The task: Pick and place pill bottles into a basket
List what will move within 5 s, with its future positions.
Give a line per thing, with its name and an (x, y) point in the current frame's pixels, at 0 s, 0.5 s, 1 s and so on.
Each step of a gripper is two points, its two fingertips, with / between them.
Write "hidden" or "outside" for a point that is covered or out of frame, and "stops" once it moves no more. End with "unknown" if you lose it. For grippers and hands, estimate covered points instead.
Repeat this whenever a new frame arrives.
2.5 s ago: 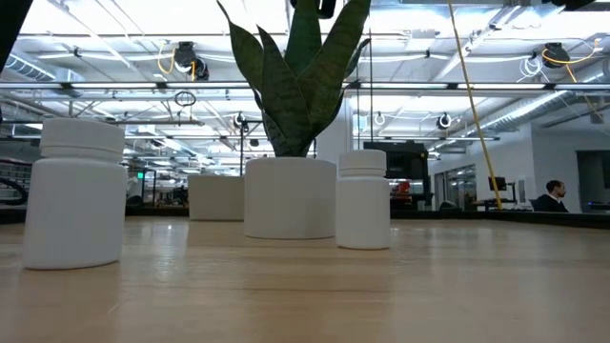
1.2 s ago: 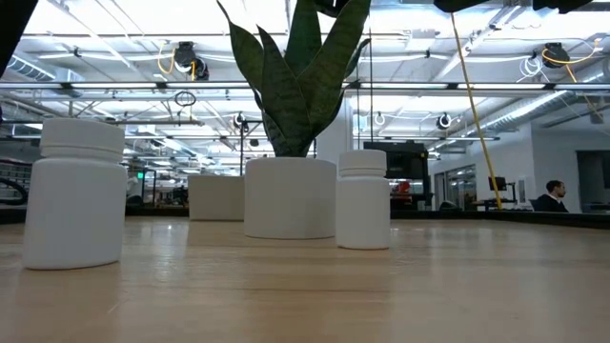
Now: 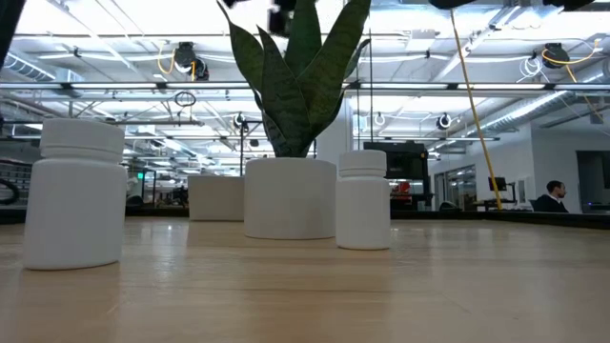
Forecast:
white pill bottle: hidden (258, 61) (238, 124) (234, 159) hidden hidden hidden hidden hidden hidden hidden
robot's left gripper: outside (242, 61)/(252, 54) (238, 122)/(249, 118) (226, 161)/(238, 158) (217, 182)/(228, 181) (221, 186)/(232, 185) (220, 187)/(234, 187) (225, 177)/(244, 171) (230, 70)/(233, 63) (207, 16)/(208, 10) (206, 19)/outside
robot's right gripper: outside outside outside outside outside outside outside outside outside outside (491, 138)/(496, 189)

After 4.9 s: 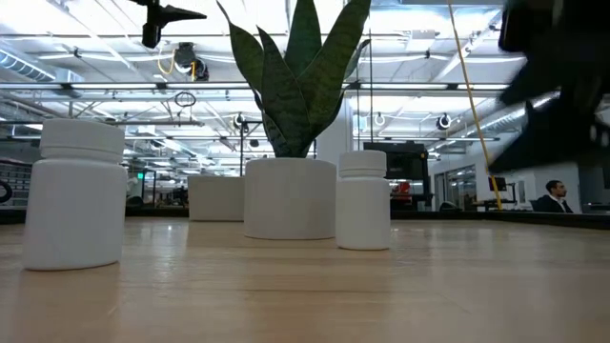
white pill bottle: (363, 200) (363, 200) (363, 200) (363, 200) (361, 160) hidden hidden hidden hidden hidden hidden
robot's left gripper: (206, 18)/outside (206, 24)/outside (205, 25)/outside (206, 23)/outside (206, 18)/outside outside outside outside outside outside outside
robot's right gripper: (504, 81)/(499, 153) (423, 181)/(438, 216) (372, 227)/(395, 236) (355, 237)/(377, 241) (348, 179)/(361, 197) outside outside outside outside outside outside

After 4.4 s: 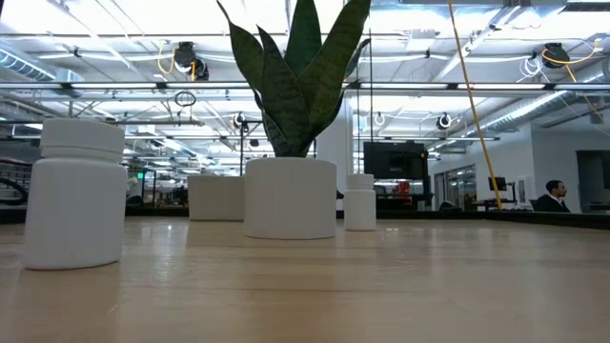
white pill bottle: hidden hidden hidden hidden hidden (263, 53) (250, 118) (258, 149) hidden hidden hidden
robot's left gripper: outside outside outside outside outside (255, 62)/(265, 50) (241, 110)/(252, 108) (256, 142)/(268, 140) (243, 169)/(255, 168) (232, 189)/(246, 189) (233, 188)/(253, 187)

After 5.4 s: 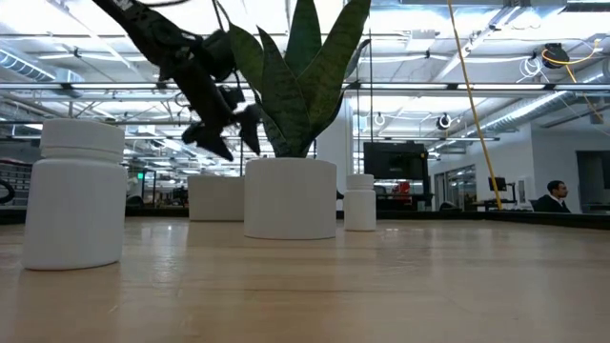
white pill bottle: (360, 203) (360, 203) (360, 203) (360, 203) (360, 203) (360, 203) (374, 182) (391, 155) (407, 123) (423, 73) hidden
robot's left gripper: (235, 161)/(260, 154) (236, 90)/(255, 70) (213, 48)/(228, 20) (206, 37)/(218, 10) (208, 37)/(218, 9) (208, 36)/(219, 8) (209, 35)/(219, 7) (209, 35)/(219, 6) (209, 35)/(219, 6) (214, 28)/outside (253, 28)/outside
robot's right gripper: outside outside (447, 8)/(468, 66) (425, 164)/(456, 182) (374, 193)/(405, 197) (354, 222)/(386, 223) (357, 225)/(378, 227) (362, 198)/(379, 201) (407, 133)/(421, 136) (418, 68)/(429, 86) outside

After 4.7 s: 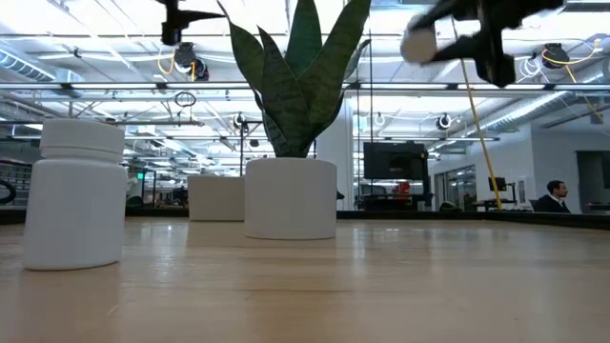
white pill bottle: (419, 40) hidden hidden hidden hidden hidden hidden hidden hidden hidden (241, 66)
robot's left gripper: (226, 18)/outside (276, 14)/outside outside outside outside outside outside outside outside outside (230, 72)/(238, 65)
robot's right gripper: (413, 24)/(421, 49) outside outside outside outside outside outside outside outside outside outside

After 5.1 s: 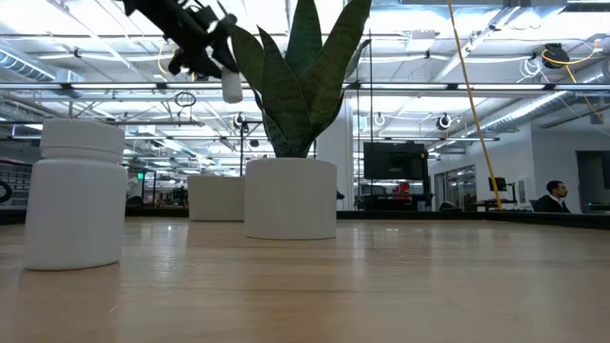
white pill bottle: (232, 83) (247, 127) (248, 153) (245, 171) (239, 181) hidden hidden hidden hidden hidden hidden
robot's left gripper: (229, 78)/(239, 72) (245, 119)/(255, 115) (251, 145)/(261, 142) (247, 158)/(258, 155) (237, 172)/(248, 170) (239, 181)/(250, 179) (234, 182)/(249, 179) (232, 181)/(250, 178) (230, 135)/(246, 126) (194, 61)/(198, 32) (159, 42)/outside

